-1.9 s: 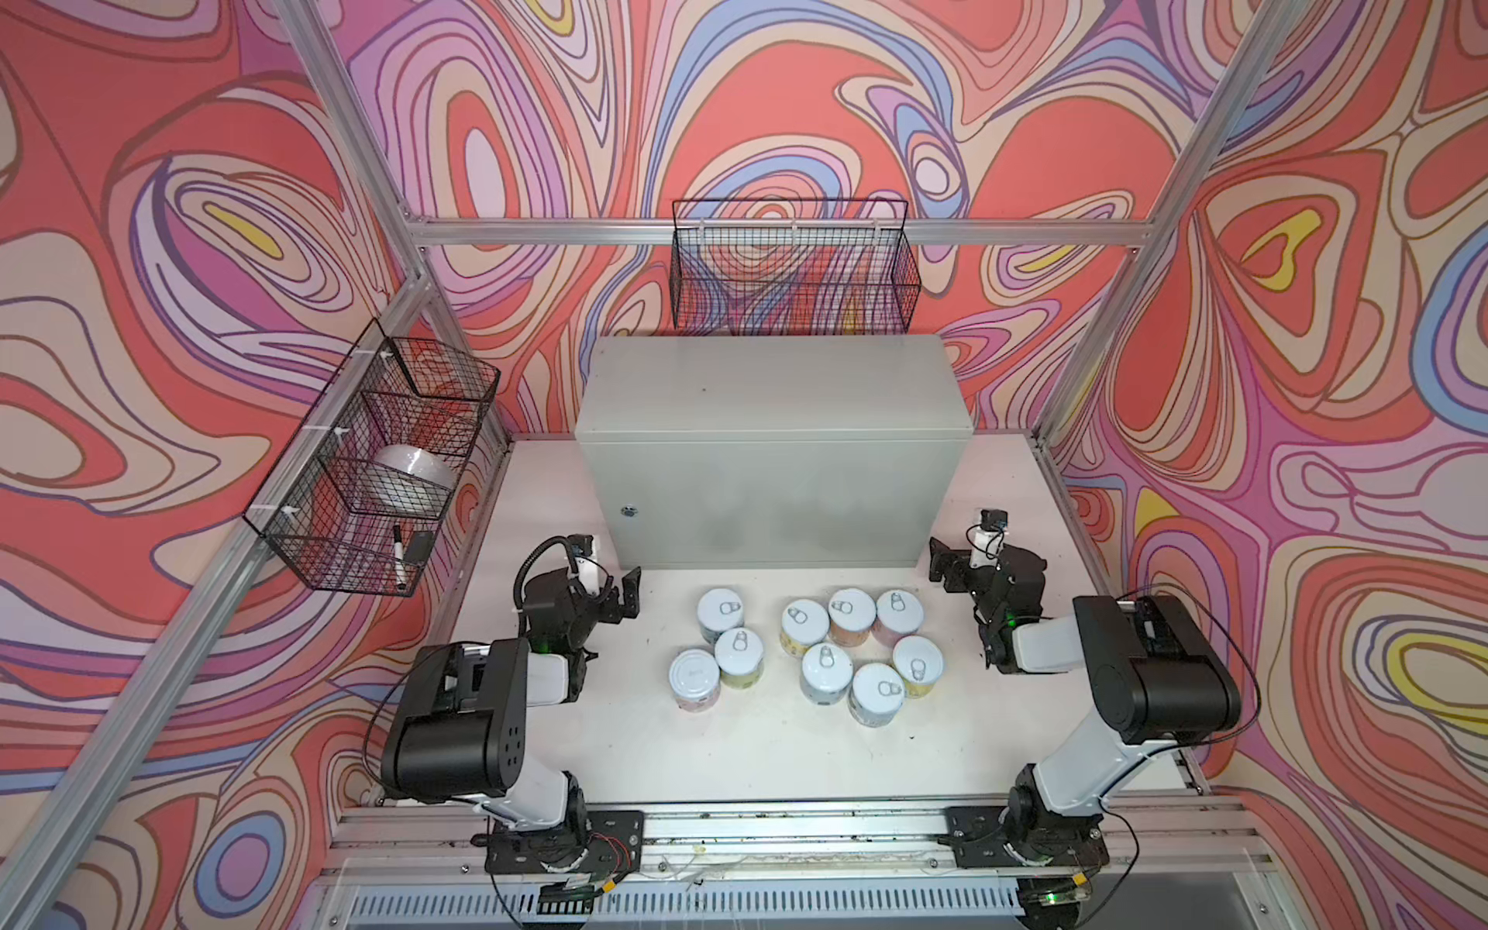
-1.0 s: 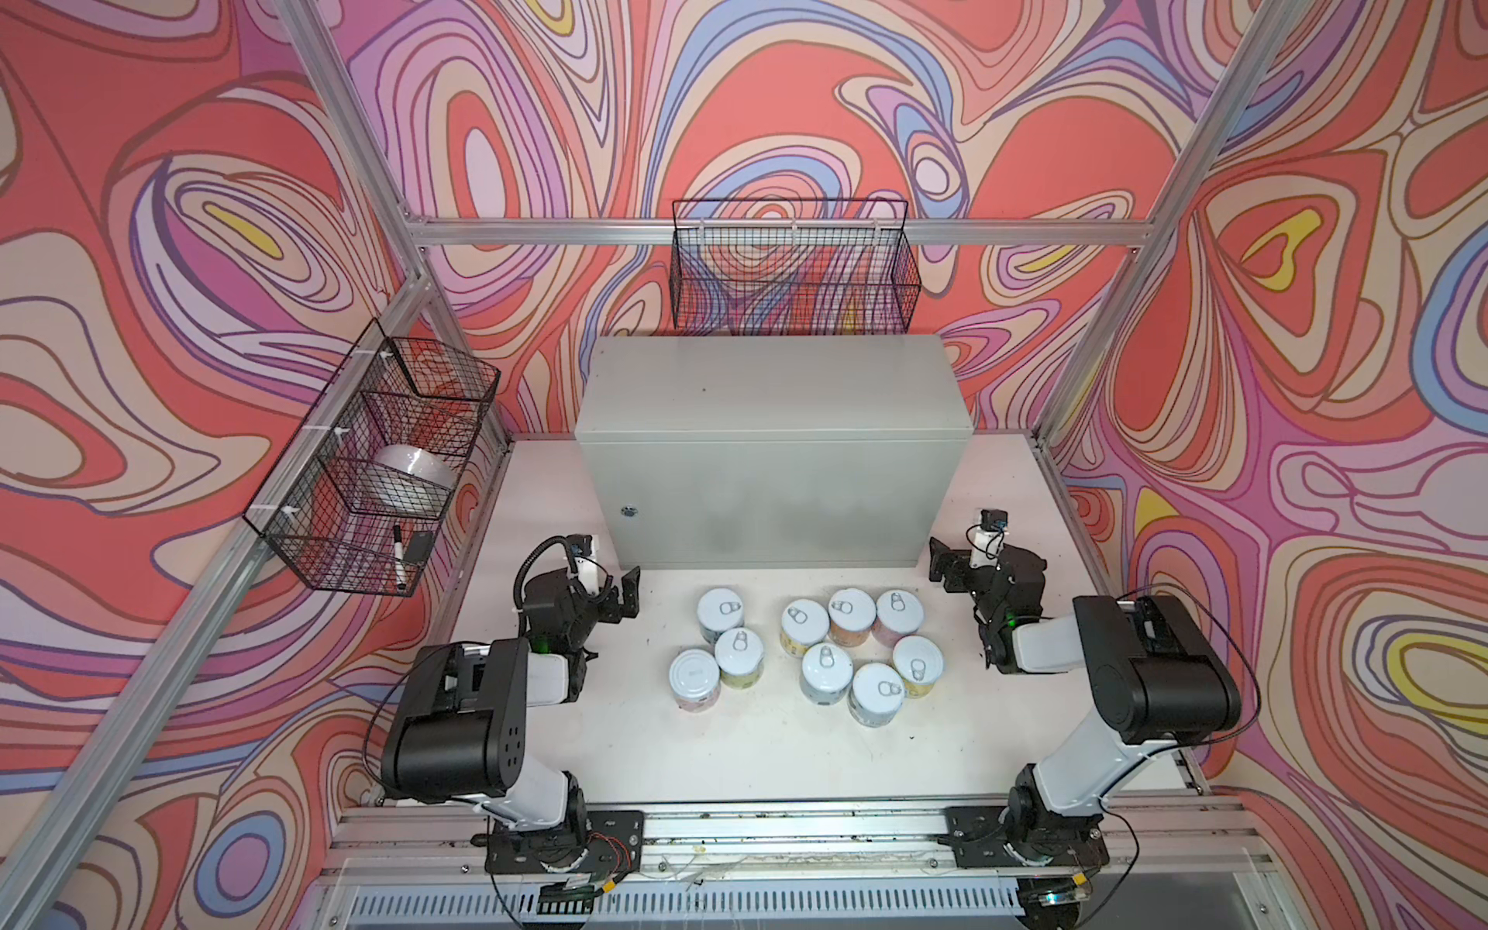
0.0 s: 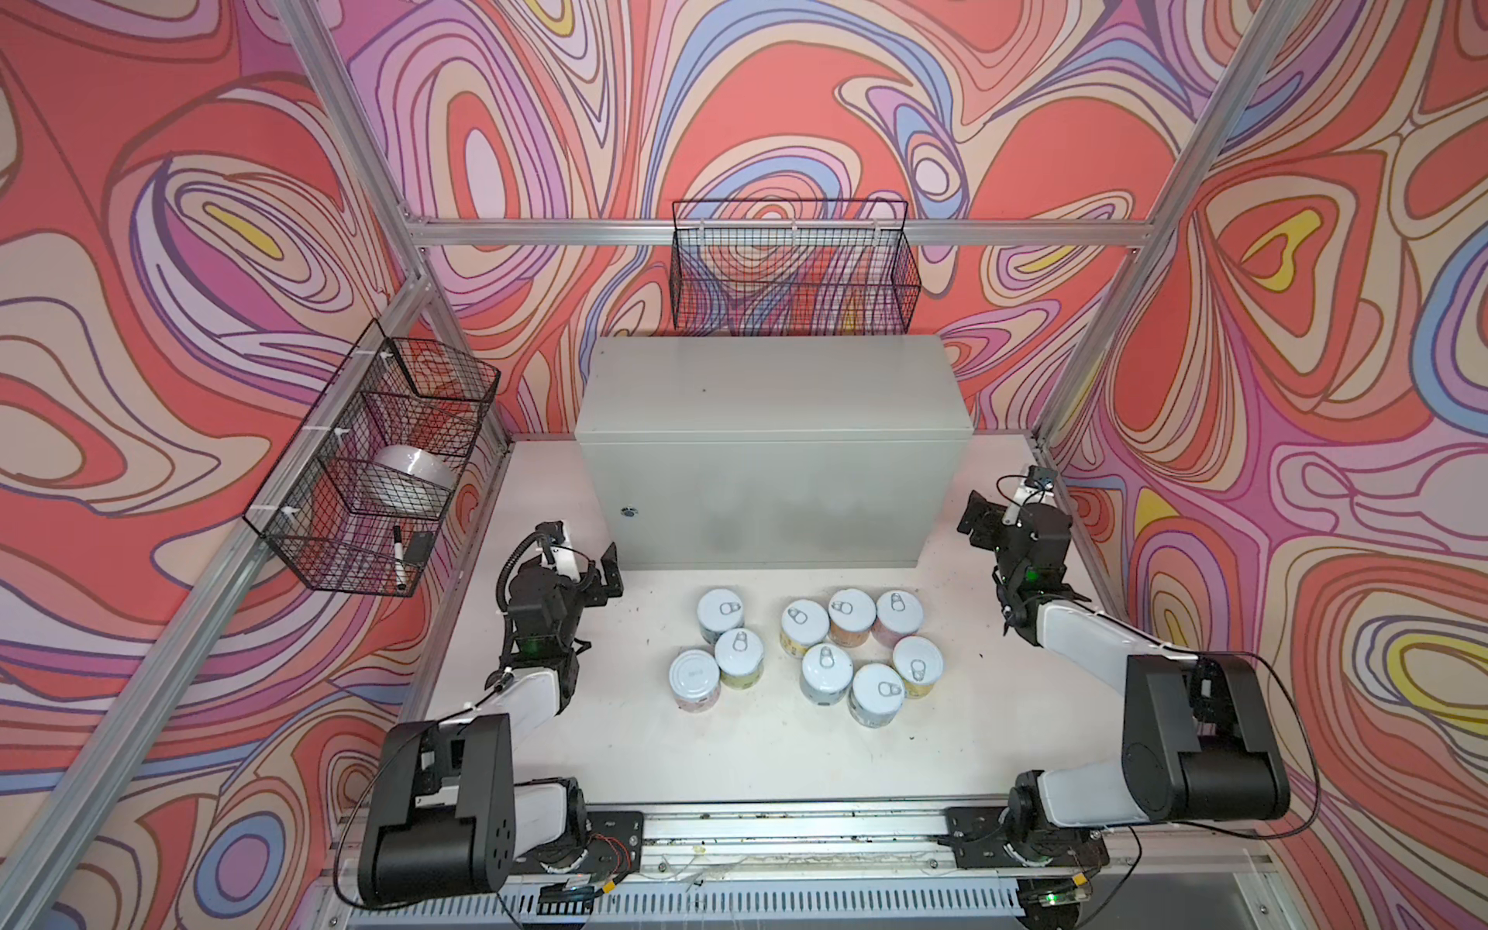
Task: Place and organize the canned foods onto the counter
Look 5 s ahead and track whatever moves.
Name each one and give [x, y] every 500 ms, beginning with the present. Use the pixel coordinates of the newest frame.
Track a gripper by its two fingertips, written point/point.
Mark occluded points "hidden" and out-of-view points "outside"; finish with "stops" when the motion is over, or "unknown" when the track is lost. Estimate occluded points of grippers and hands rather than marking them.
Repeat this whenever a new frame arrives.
robot's left gripper: [556, 550]/[614, 547] [536, 524]/[592, 500] [590, 638]/[642, 607] [620, 657]/[665, 624] [655, 651]/[719, 652] [641, 667]/[705, 665] [661, 666]/[723, 666] [659, 676]/[720, 676] [663, 680]/[718, 682] stops
robot's right gripper: [971, 494]/[1025, 508] [990, 493]/[1044, 519] [947, 542]/[1003, 562] [929, 583]/[982, 598] [913, 598]/[964, 611] [883, 605]/[934, 615] stops

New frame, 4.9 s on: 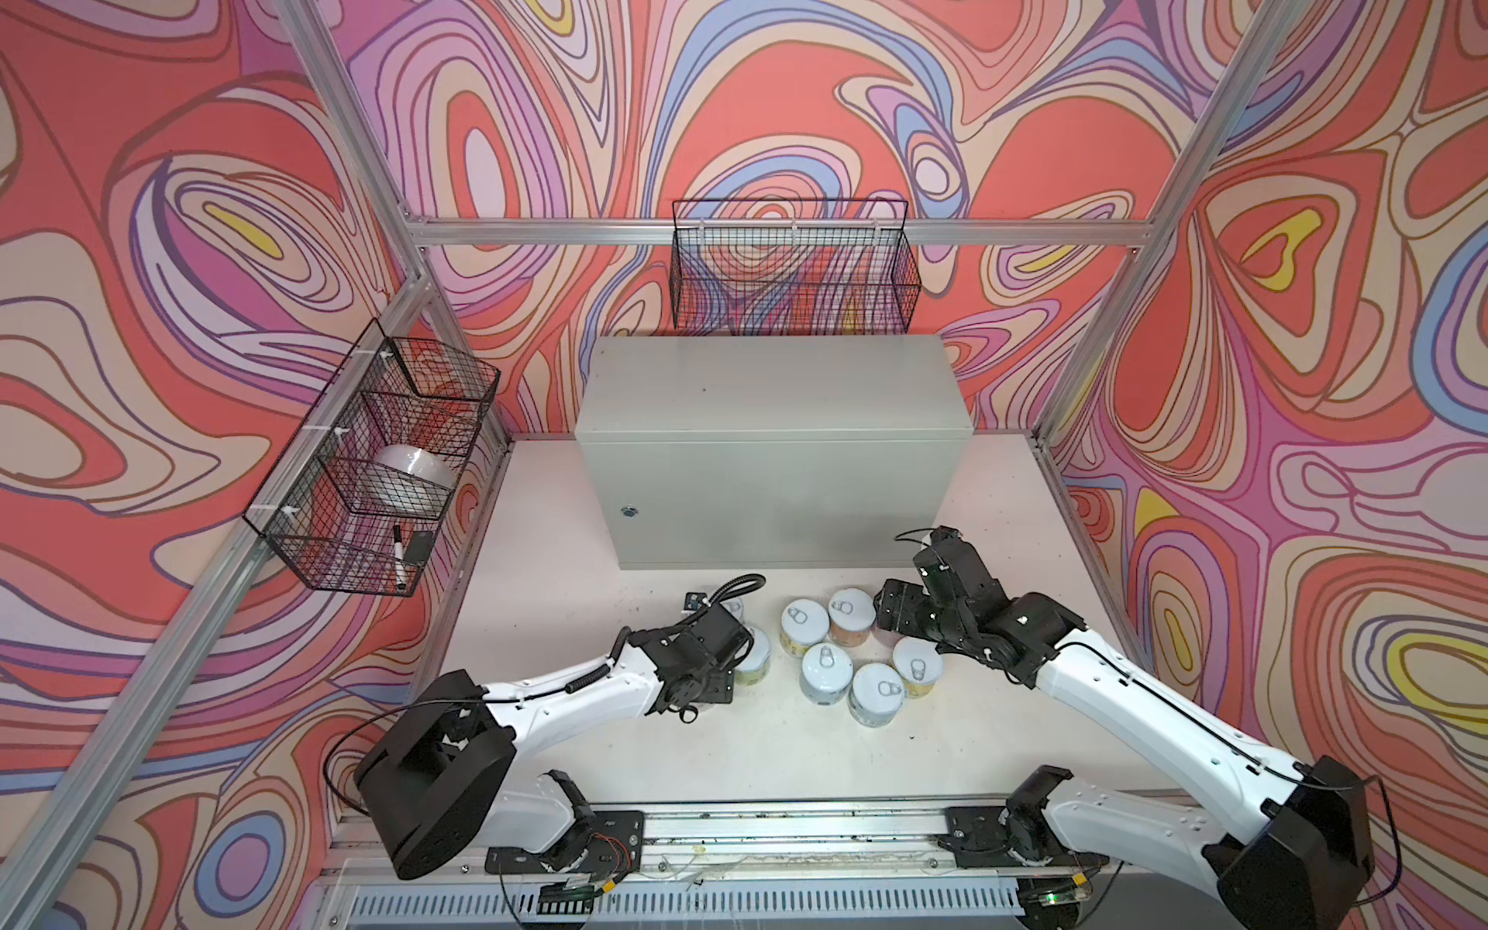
robot's left gripper: [674, 674]/[721, 677] [675, 677]/[715, 679] [664, 678]/[707, 682] [677, 615]/[725, 622] [702, 483]/[756, 494] [611, 421]/[664, 417] [608, 402]/[657, 390] [591, 394]/[637, 378] stops
robot's right gripper: [875, 601]/[926, 612] [875, 601]/[924, 611] [874, 601]/[924, 612] [876, 572]/[927, 583] [900, 514]/[956, 524] [885, 486]/[942, 494] [863, 476]/[918, 482] [862, 439]/[919, 445] [846, 445]/[902, 449] [844, 445]/[899, 450] [837, 437]/[891, 442]

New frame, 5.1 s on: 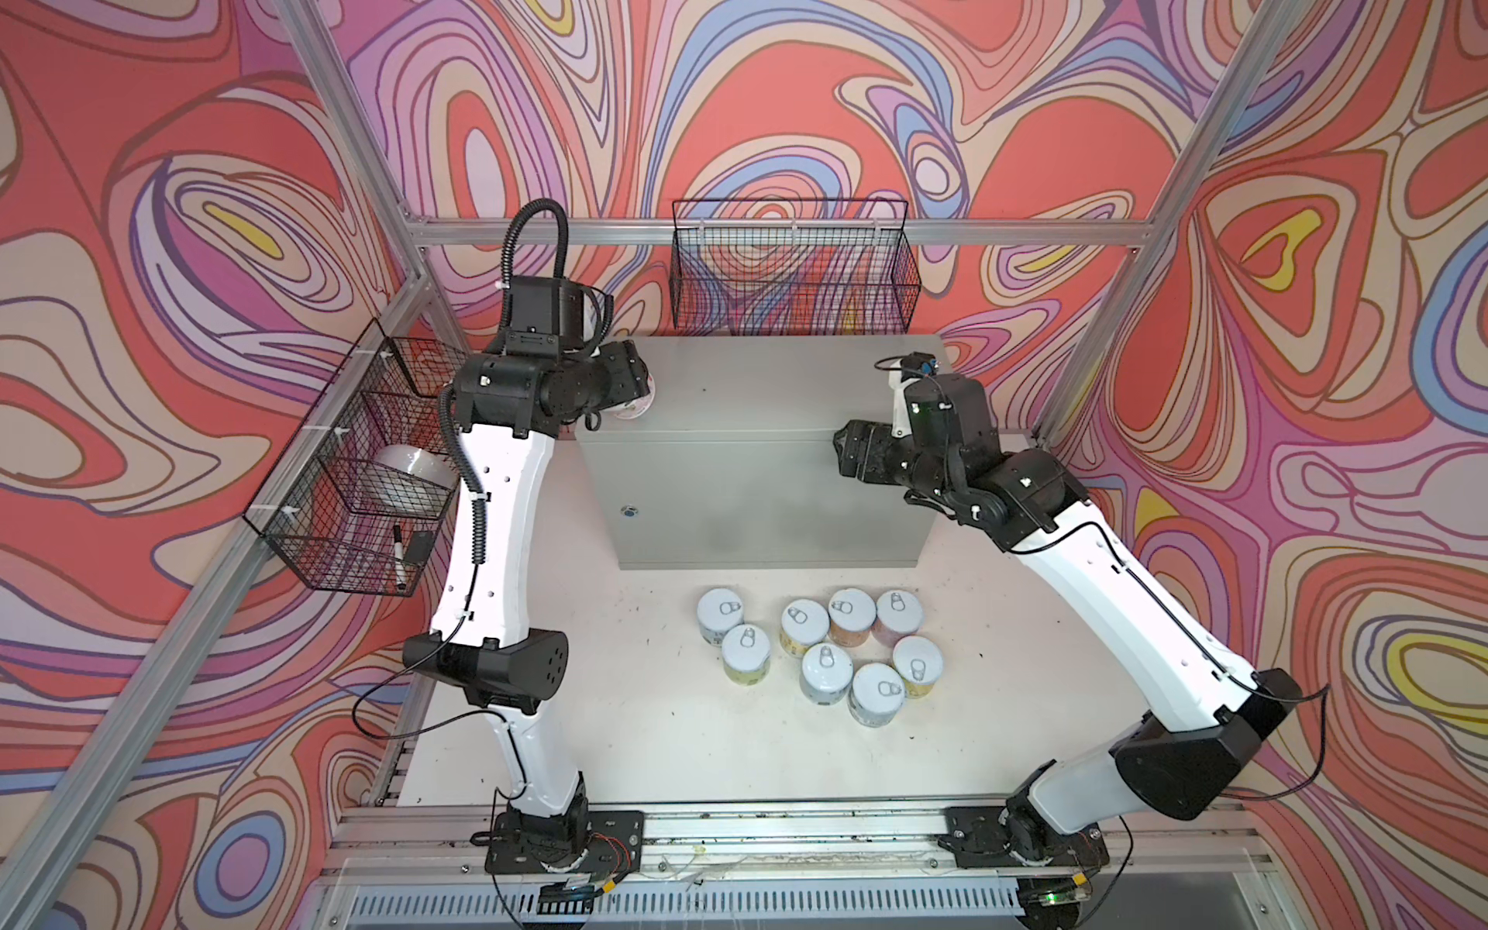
pink-labelled can: [628, 391] [628, 394] [630, 397] [633, 401] [640, 463] [648, 565] [656, 625] hidden hidden hidden hidden
robot's left gripper: [597, 386]/[643, 370] [598, 387]/[644, 372] [597, 390]/[644, 375] [601, 391]/[648, 377] [579, 442]/[634, 434] [608, 606]/[657, 601] [633, 631]/[677, 624] [639, 633]/[681, 627] [641, 626]/[682, 621] [640, 620]/[682, 616] [626, 612]/[679, 607]
robot's right gripper: [835, 438]/[889, 443] [834, 437]/[888, 442] [831, 438]/[884, 443] [823, 433]/[875, 438] [827, 450]/[878, 452] [800, 519]/[849, 512] [805, 535]/[854, 528] [803, 557]/[852, 548] [805, 568]/[854, 559] stops

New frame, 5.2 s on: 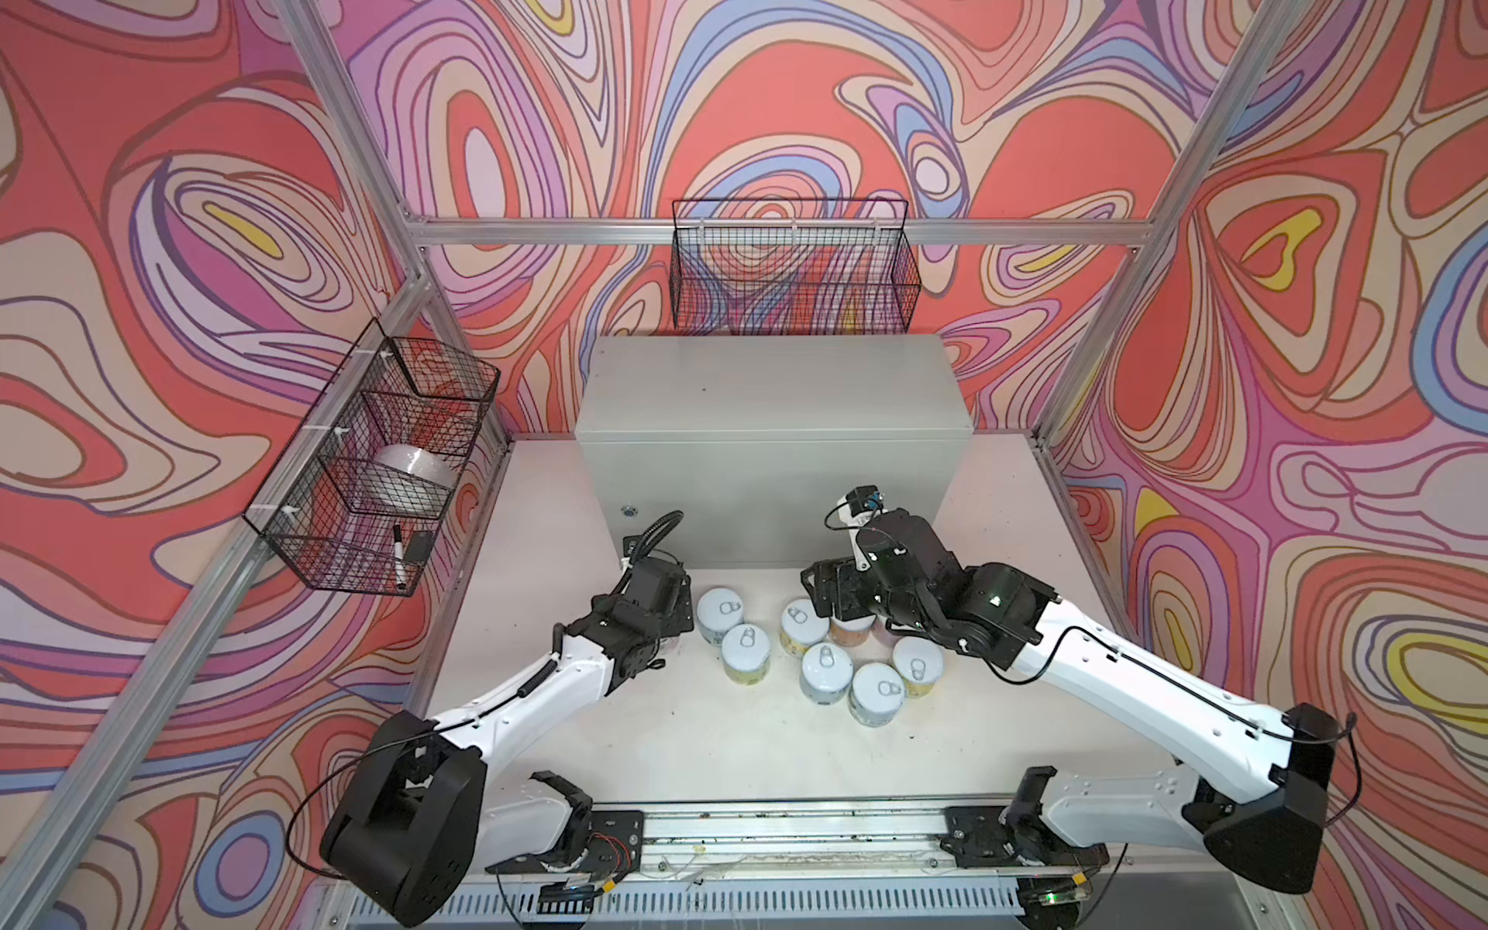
pink-labelled can: hidden [656, 625] [656, 625] [656, 625] [656, 625] [656, 625] [660, 621] [656, 606] [647, 562] [656, 486] [658, 411]
robot's left gripper: [617, 604]/[676, 597] [600, 656]/[658, 641] [619, 654]/[677, 646] [625, 641]/[683, 634] [637, 631]/[688, 623] [635, 626]/[680, 616] [637, 619]/[679, 610] [639, 613]/[683, 607] [630, 573]/[681, 571] [638, 495]/[695, 499] [650, 405]/[709, 412]
robot's right gripper: [803, 577]/[854, 567] [799, 579]/[849, 569] [796, 581]/[845, 569] [801, 580]/[850, 566] [800, 574]/[850, 560] [798, 576]/[848, 561] [799, 574]/[849, 560] [797, 571]/[847, 556] [795, 549]/[847, 536] [801, 521]/[855, 508] [806, 495]/[862, 482]

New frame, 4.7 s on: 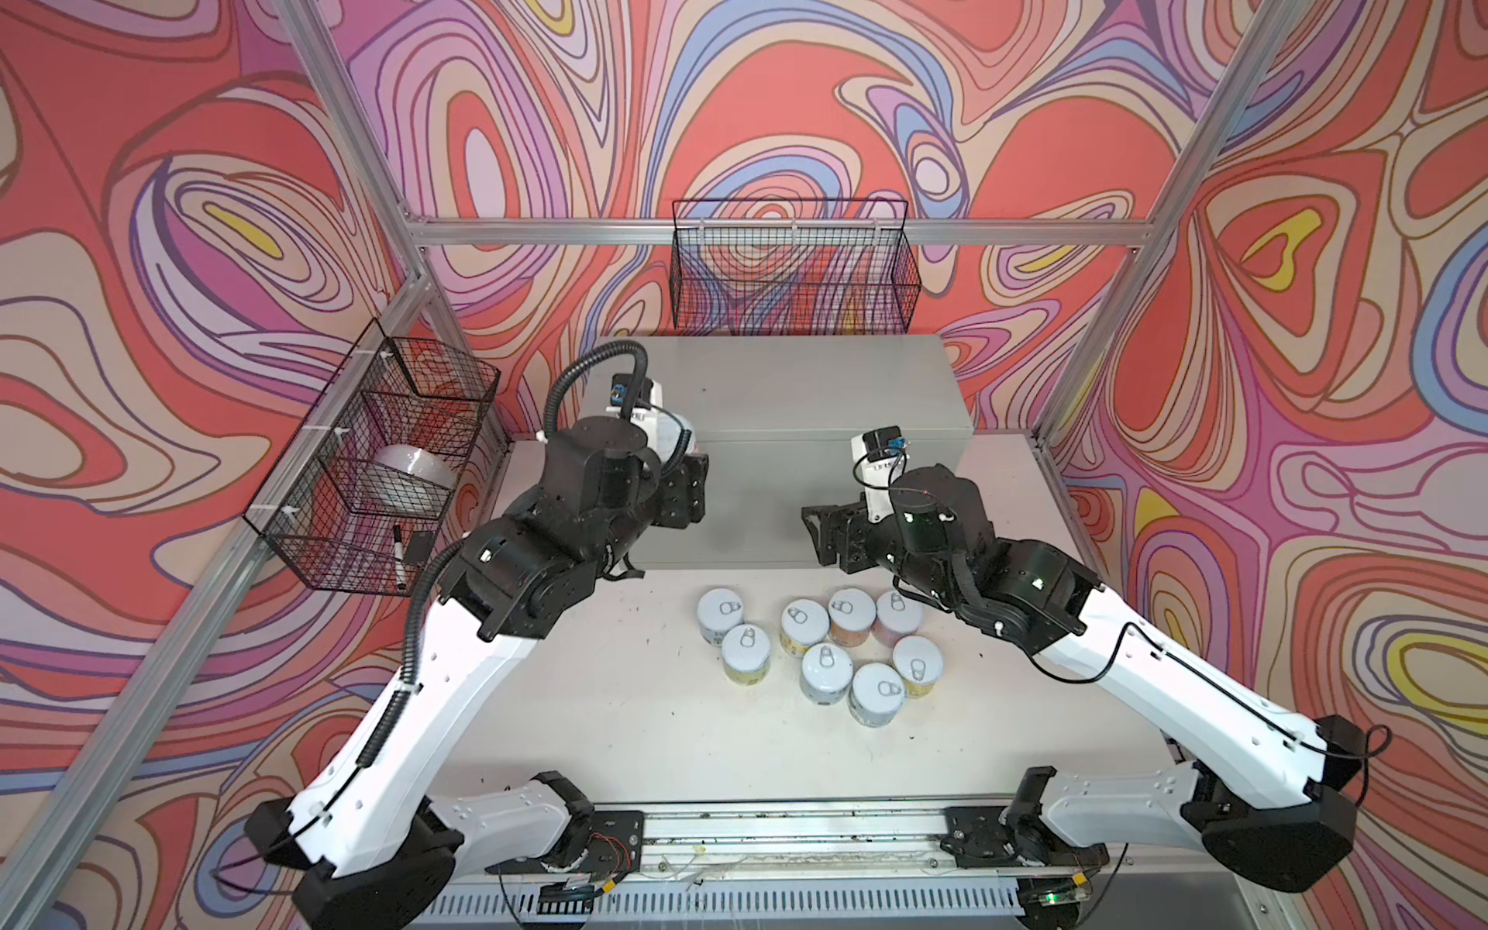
pink-labelled can: [663, 444] [654, 389] hidden hidden hidden hidden hidden hidden hidden hidden [621, 339]
robot's left gripper: [645, 454]/[704, 460] [639, 385]/[696, 390] [608, 364]/[661, 362] [608, 353]/[657, 348] [605, 344]/[652, 338] [601, 344]/[648, 338] [603, 342]/[650, 338] [588, 327]/[653, 321] [586, 320]/[656, 315] [556, 317]/[639, 307] [603, 494]/[678, 494]
robot's right gripper: [803, 512]/[858, 499] [805, 490]/[861, 477] [796, 469]/[854, 456] [785, 461]/[843, 448] [782, 462]/[840, 450] [777, 465]/[834, 453] [777, 465]/[834, 453] [776, 465]/[833, 453] [781, 461]/[838, 450] [790, 462]/[847, 452] [795, 529]/[847, 520]

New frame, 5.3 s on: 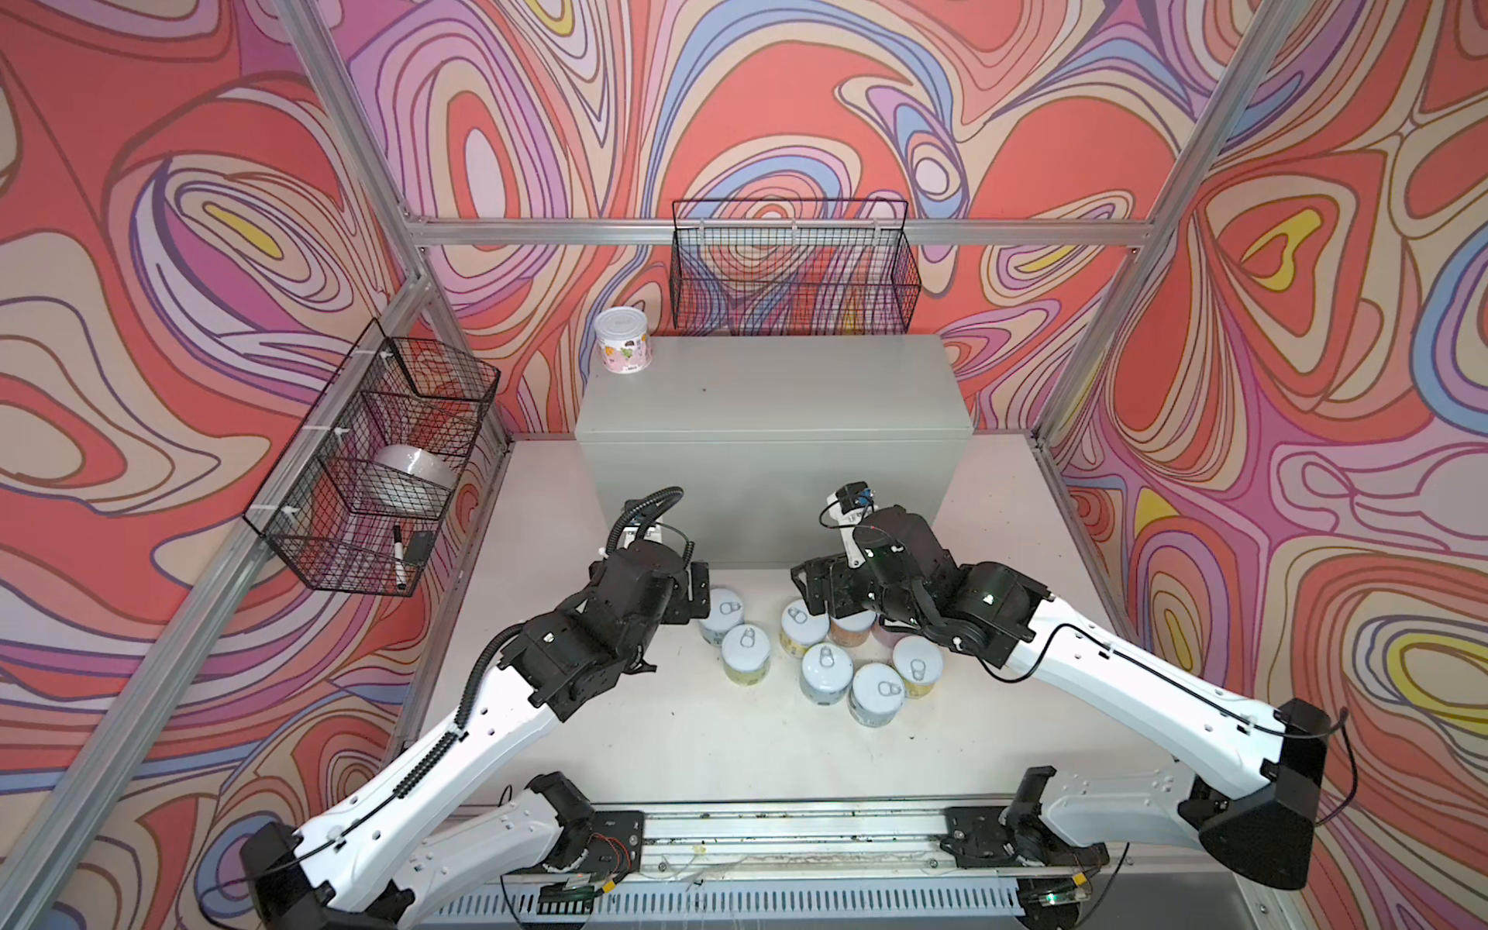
yellow-green can: [746, 653] [746, 653] [746, 653] [748, 653] [760, 655] [772, 661] stops
robot's left gripper: [632, 563]/[701, 564] [634, 619]/[696, 616] [641, 653]/[697, 650] [667, 650]/[720, 655] [687, 636]/[741, 644] [692, 622]/[747, 627] [690, 615]/[745, 619] [685, 606]/[737, 606] [683, 602]/[724, 602] [680, 613]/[721, 616] [685, 607]/[728, 616]
robot's right gripper: [793, 574]/[843, 561] [786, 618]/[835, 600] [783, 619]/[831, 601] [784, 617]/[833, 599] [786, 615]/[835, 596] stops

